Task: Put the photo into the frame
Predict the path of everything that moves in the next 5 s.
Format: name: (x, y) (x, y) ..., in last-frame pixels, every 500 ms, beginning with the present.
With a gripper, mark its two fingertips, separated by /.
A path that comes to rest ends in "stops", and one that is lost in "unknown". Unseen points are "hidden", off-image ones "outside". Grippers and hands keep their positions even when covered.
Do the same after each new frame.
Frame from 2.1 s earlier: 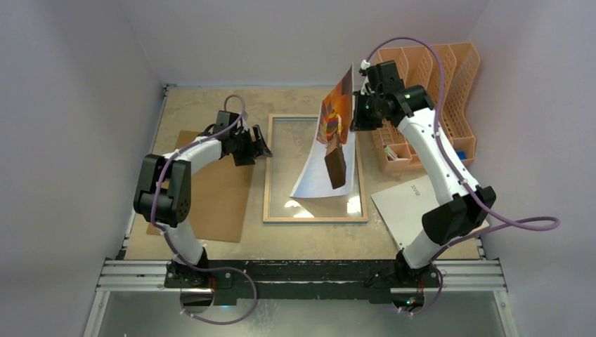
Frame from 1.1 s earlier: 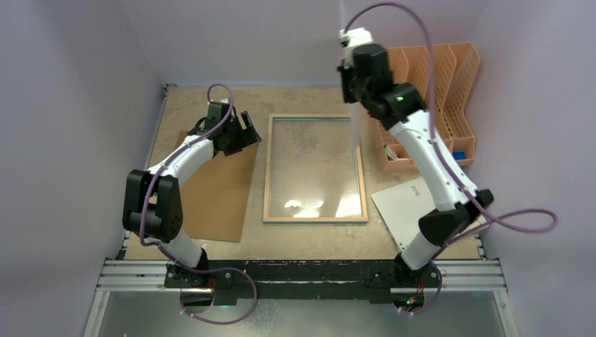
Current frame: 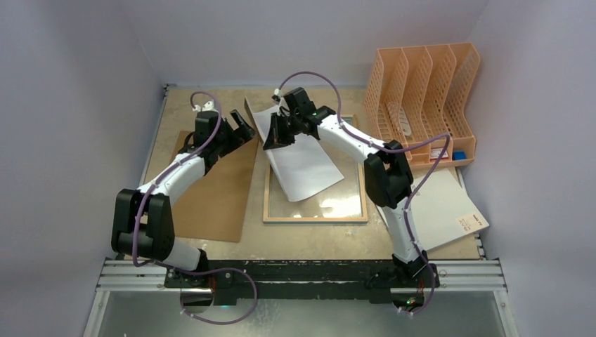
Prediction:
photo print with white back: (294, 154) (296, 156) (295, 163) (298, 156) (300, 157) (311, 165) (318, 165) stops
robot's left gripper: (236, 143)/(255, 131) (241, 134)/(259, 120) (246, 145)/(260, 132) (255, 144)/(256, 143) (265, 131)/(265, 130) (278, 139)/(278, 138) (285, 139)/(285, 138) (276, 146)/(281, 142) (262, 147)/(275, 142) (215, 136)/(238, 130) (166, 148)/(187, 134)
robot's right gripper: (265, 148)/(265, 148) (261, 152)/(262, 152) (259, 160)/(266, 160) (289, 132)/(296, 134) (308, 125)/(316, 128) (311, 126)/(319, 129) (312, 128)/(320, 131) (314, 129)/(324, 132) (316, 128)/(326, 132) (302, 127)/(312, 131) (257, 132)/(267, 136)

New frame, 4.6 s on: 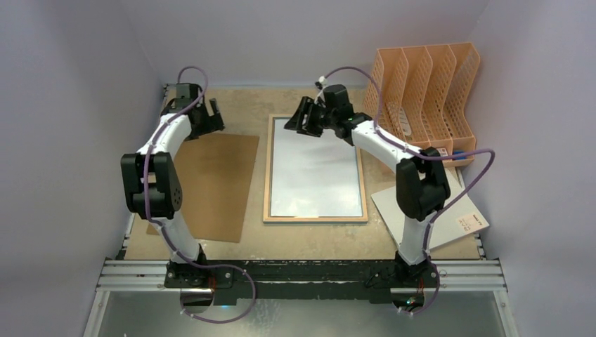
brown backing board: (207, 185) (207, 185) (207, 185) (207, 185) (208, 184) (209, 178) (234, 178) (255, 179) (255, 176) (258, 160) (265, 134)
robot's left gripper: (197, 136)/(221, 128) (165, 153)/(184, 138) (165, 165)/(183, 150) (168, 164)/(183, 147) (170, 164)/(185, 147) (171, 164)/(185, 146) (197, 166)/(209, 149) (210, 169)/(221, 152) (211, 169)/(221, 151) (203, 164)/(217, 148) (215, 126)/(234, 119)
robot's right gripper: (285, 127)/(296, 131) (254, 136)/(265, 140) (243, 151)/(255, 155) (243, 159)/(256, 163) (242, 158)/(253, 162) (241, 149)/(250, 153) (256, 142)/(263, 146) (276, 148)/(284, 152) (277, 144)/(279, 146) (275, 133)/(275, 133) (281, 106)/(281, 106)

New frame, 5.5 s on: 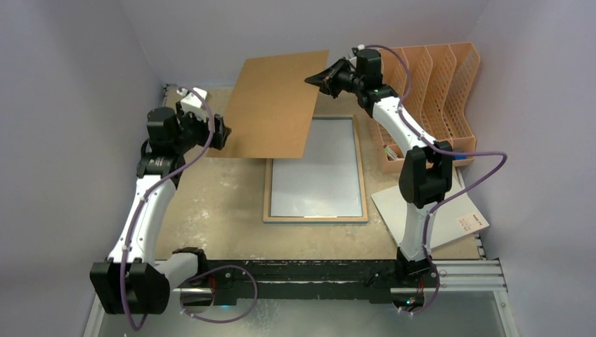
brown backing board: (273, 106) (275, 107) (277, 105) (278, 104) (281, 106) (283, 107) (272, 99) (257, 72) (269, 58) (309, 86) (318, 101)
robot's left gripper: (207, 120)/(230, 129) (221, 118)/(238, 138) (230, 130)/(243, 153) (233, 123)/(243, 140) (244, 126)/(250, 136) (248, 129)/(249, 131) (239, 119)/(241, 121) (227, 93)/(229, 95) (236, 81)/(238, 82) (261, 101)/(263, 103) (269, 116)/(270, 118)
robot's right gripper: (305, 81)/(305, 81) (309, 79)/(309, 79) (315, 83)/(315, 83) (317, 83)/(317, 83) (318, 84)/(318, 84) (319, 87)/(320, 93) (316, 64)/(318, 82) (318, 51)/(329, 56) (323, 47)/(339, 38) (338, 41)/(361, 13) (349, 69)/(372, 39)

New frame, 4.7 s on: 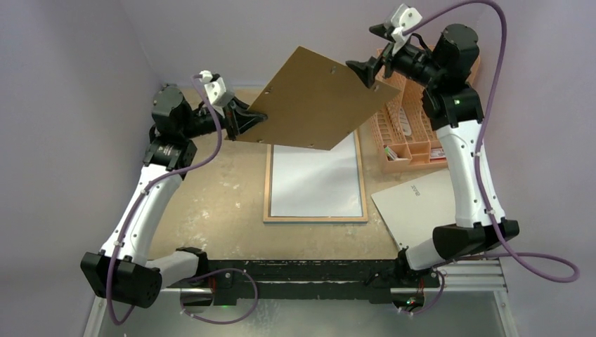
brown backing board: (315, 101) (321, 100) (322, 94) (319, 93) (311, 97) (303, 102) (295, 107) (291, 106) (308, 108) (320, 142) (318, 144)
robot's left gripper: (267, 112)/(267, 114) (271, 110)/(271, 112) (274, 104)/(275, 106) (275, 101)/(275, 104) (255, 98)/(255, 101) (250, 97)/(250, 99) (245, 76)/(250, 98) (214, 54)/(239, 82) (211, 71)/(237, 84) (221, 127)/(243, 123) (230, 136)/(248, 129)
robot's right gripper: (344, 63)/(365, 32) (352, 55)/(381, 31) (363, 47)/(395, 29) (347, 82)/(370, 55) (342, 93)/(354, 72) (339, 95)/(340, 91) (330, 104)/(330, 104) (319, 107)/(319, 107) (338, 103)/(338, 103) (340, 130)/(340, 130) (339, 136)/(339, 136)

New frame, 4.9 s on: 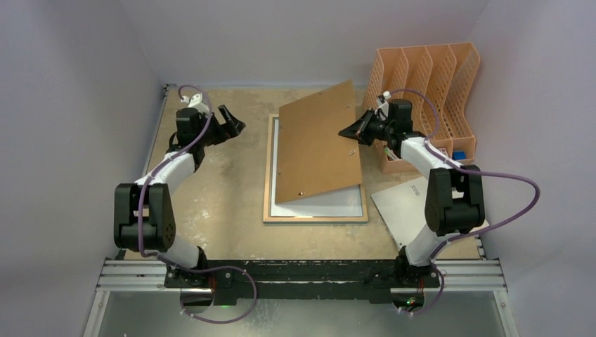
brown backing board: (319, 143) (317, 148) (317, 152) (317, 155) (317, 156) (316, 156) (315, 161) (316, 165) stops
robot's left gripper: (225, 132)/(244, 124) (253, 154)/(264, 148) (259, 156)/(266, 152) stops
robot's right gripper: (339, 134)/(339, 134) (338, 139)/(338, 139) (338, 143)/(338, 143) (338, 146)/(338, 146) (338, 147)/(338, 147) (335, 148)/(336, 148) (333, 151)/(335, 154) (333, 154)/(347, 163) (335, 155)/(355, 162) (344, 148)/(367, 155) (339, 159)/(361, 163)

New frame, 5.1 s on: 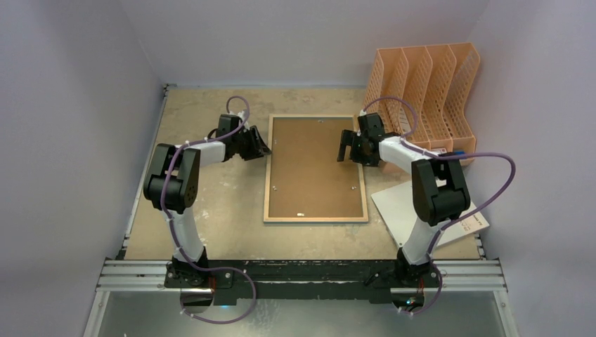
brown backing board: (315, 168) (301, 166) stops
wooden picture frame: (315, 168) (301, 166) stops
robot's left gripper: (262, 155)/(269, 152) (250, 155)/(260, 151) (238, 159)/(251, 154) (249, 172)/(254, 170) (248, 181)/(254, 178) (250, 189)/(254, 187) (251, 189)/(254, 187) (251, 189)/(255, 187) (252, 189)/(255, 186) (253, 189)/(256, 186) (249, 184)/(259, 177)
robot's right gripper: (338, 160)/(360, 164) (323, 155)/(344, 158) (317, 139)/(333, 140) (277, 181)/(280, 180) (263, 190)/(265, 189) (259, 193)/(260, 193) (258, 195)/(259, 195) (257, 195)/(258, 195) (256, 196)/(257, 195) (262, 194)/(265, 193) (272, 168)/(277, 167)

